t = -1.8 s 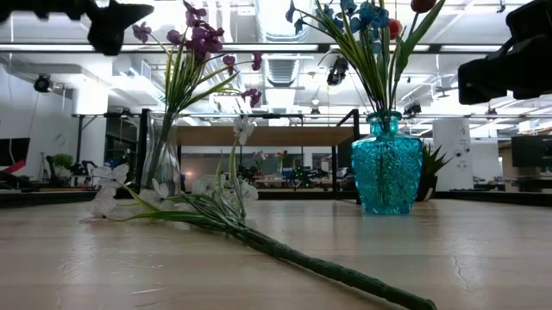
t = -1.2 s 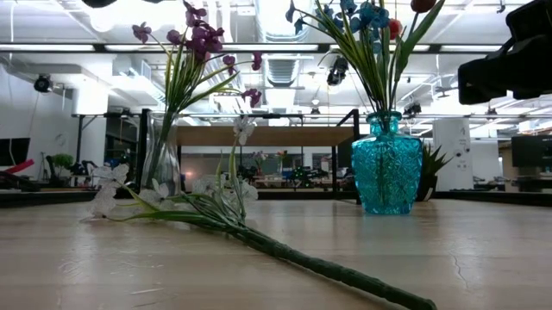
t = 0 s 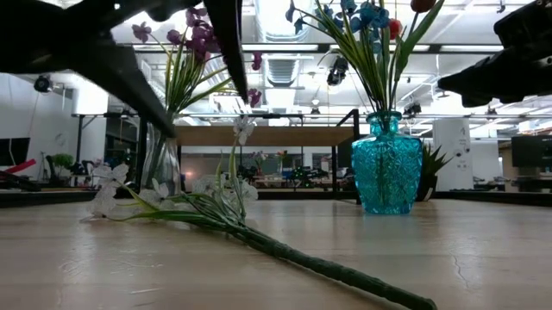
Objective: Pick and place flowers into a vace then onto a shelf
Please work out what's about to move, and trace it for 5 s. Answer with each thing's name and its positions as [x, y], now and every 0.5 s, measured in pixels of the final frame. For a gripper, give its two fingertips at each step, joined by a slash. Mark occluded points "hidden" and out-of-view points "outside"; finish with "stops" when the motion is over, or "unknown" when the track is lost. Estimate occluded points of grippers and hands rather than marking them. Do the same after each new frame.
white artificial flower bunch: [229, 215] [232, 215] [235, 215] [241, 211] [199, 220] [208, 113] [216, 4] [151, 3] [147, 5] [144, 8] [147, 13]
robot's left gripper: [189, 110]/[247, 79] [188, 173]/[245, 152] [202, 201]/[258, 179] [206, 227]/[241, 214] [212, 214]/[220, 212] [191, 95]/[191, 95] outside outside outside outside outside

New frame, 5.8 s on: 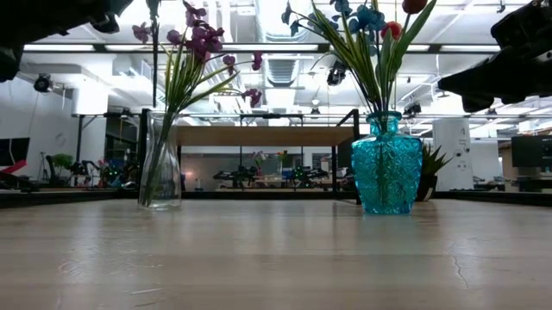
white artificial flower bunch: [154, 22] [159, 28] [156, 47] [165, 65] [174, 84] [179, 91] [177, 90] [176, 88] [171, 85] [163, 84] [159, 85]
purple artificial flower bunch: [187, 84] [187, 84] [186, 83] [187, 82] [191, 84] [198, 89] [196, 89] stops
robot's left gripper: outside outside [150, 7]/[150, 7] [163, 35]/[163, 35] [176, 64]/[176, 64] [179, 71]/[179, 71] [177, 74]/[177, 73] [174, 70]/[177, 64] [170, 60]/[172, 53] [157, 45]/[159, 36] [149, 48]/[149, 39]

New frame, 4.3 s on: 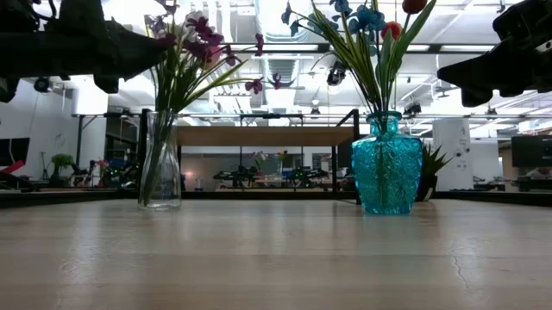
robot's left gripper: [163, 50]/[165, 41] [151, 48]/[152, 39] [139, 44]/[134, 32] [130, 66]/[125, 58] [128, 82]/[123, 73] [132, 115]/[126, 100] [147, 139]/[147, 133] [157, 130]/[159, 122] [158, 130]/[162, 119] [162, 128]/[168, 119] [168, 134]/[176, 125]

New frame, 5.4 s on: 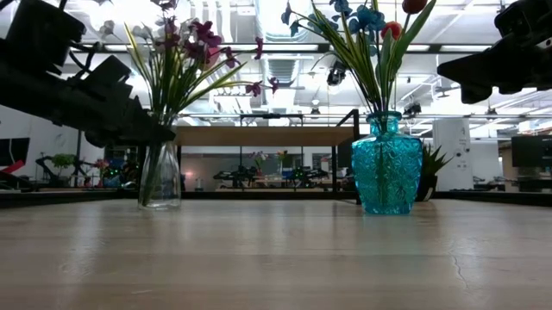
white artificial flower bunch: [158, 85] [175, 59] [192, 34] [204, 14] [198, 22] [191, 39] [192, 47] stops
clear glass vase: [160, 163] [175, 130] [189, 97] [200, 72] [194, 77] [191, 90] [191, 95] stops
purple artificial flower bunch: [192, 88] [201, 60] [210, 32] [217, 12] [214, 20] [210, 37] [210, 45] stops
robot's left gripper: [167, 134]/[176, 128] [169, 132]/[175, 127] [191, 86]/[197, 79] [200, 37]/[209, 31] [188, 53]/[199, 50] [187, 75]/[198, 72] [186, 83]/[197, 80] [185, 84]/[198, 80] [181, 72]/[197, 65] [167, 69]/[182, 62] [170, 67]/[175, 55]

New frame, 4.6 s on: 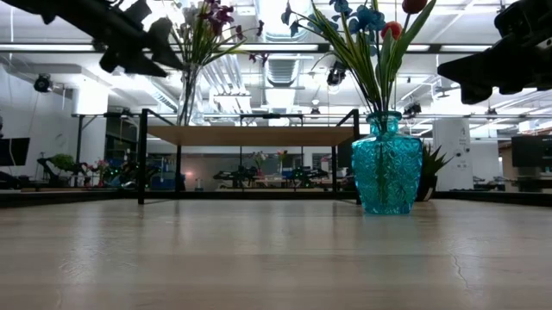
turquoise glass vase: [386, 166] [386, 166] [386, 166] [386, 166] [386, 166] [386, 166] [386, 166] [386, 166] [386, 166] [386, 166] [373, 141]
blue and red flower bouquet: [371, 69] [371, 69] [371, 69] [371, 69] [371, 69] [371, 69] [371, 69] [371, 69] [371, 69] [371, 69] [361, 53]
robot's left gripper: [163, 72]/[178, 65] [172, 59]/[173, 49] [163, 49]/[163, 49] [151, 58]/[151, 58] [138, 59]/[138, 59] [138, 60]/[138, 60] [139, 64]/[139, 64] [139, 65]/[139, 65] [139, 67]/[139, 67] stops
robot's right gripper: [438, 70]/[438, 70] [438, 72]/[438, 72] [438, 71]/[438, 71] [438, 69]/[438, 69] [446, 67]/[440, 71] [448, 78]/[423, 96] [428, 94]/[409, 109] [405, 106]/[393, 116] [375, 127]/[373, 130] stops

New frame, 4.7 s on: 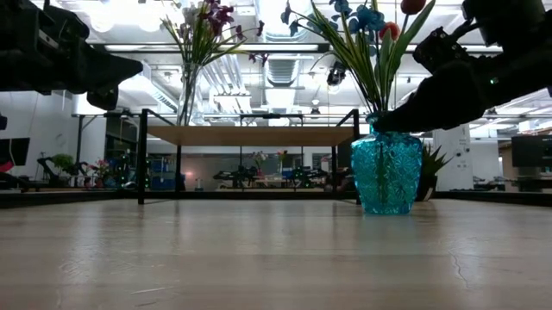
turquoise glass vase: [386, 166] [364, 125] [341, 83] [318, 75] [302, 87] [296, 93] [290, 99] stops
blue and red flower bouquet: [371, 69] [355, 42] [339, 15] [320, 12] [303, 24] [294, 33] [284, 41] [280, 45] stops
robot's right gripper: [372, 129]/[371, 131] [371, 126]/[371, 129] [334, 53]/[338, 61] [309, 24]/[315, 32] [285, 61]/[292, 65] [276, 76]/[283, 79] [278, 78]/[284, 82] [277, 79]/[287, 84] [281, 72]/[292, 78] [308, 57]/[317, 66] [354, 58]/[351, 69]

